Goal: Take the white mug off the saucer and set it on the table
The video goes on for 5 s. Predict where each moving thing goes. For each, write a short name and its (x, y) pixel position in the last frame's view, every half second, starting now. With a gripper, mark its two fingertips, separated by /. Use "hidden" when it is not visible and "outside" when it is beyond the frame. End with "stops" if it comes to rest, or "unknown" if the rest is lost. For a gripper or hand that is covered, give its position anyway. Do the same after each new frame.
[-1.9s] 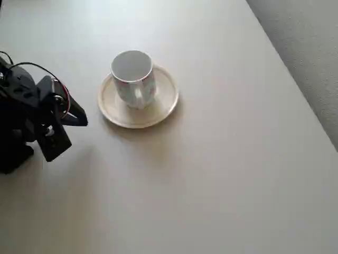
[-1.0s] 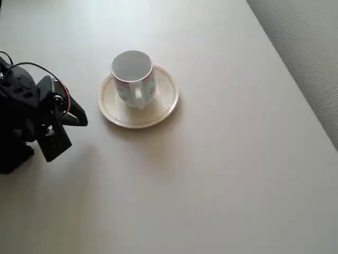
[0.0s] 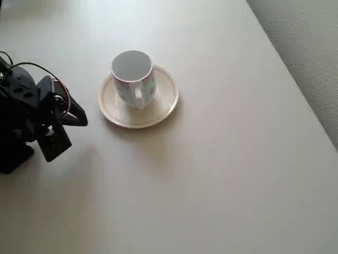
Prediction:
white patterned mug: (134, 79) (134, 79) (134, 79) (134, 79) (134, 79) (132, 79) (129, 80) (127, 68) (134, 91) (140, 146) (136, 160)
cream saucer: (138, 96) (138, 96) (138, 96) (138, 96) (138, 96) (137, 96) (133, 96) stops
black robot gripper: (88, 123)/(87, 125) (89, 123)/(88, 126) (92, 111)/(88, 115) (95, 60)/(80, 75) (116, 70)/(100, 81) (122, 82)/(111, 89) (118, 89)/(113, 93) (116, 76)/(112, 79) (119, 94)/(115, 97) (124, 144)/(119, 147) (123, 156)/(118, 159)

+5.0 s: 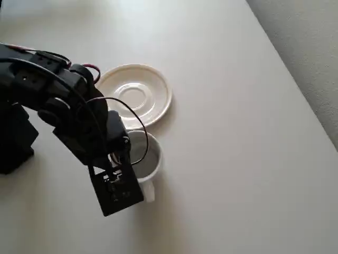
white patterned mug: (136, 160) (133, 150) (141, 149) stops
black robot gripper: (123, 156)/(118, 159) (135, 149)/(114, 158) (125, 83)/(103, 104) (89, 105)/(88, 108) (90, 118)/(87, 122) stops

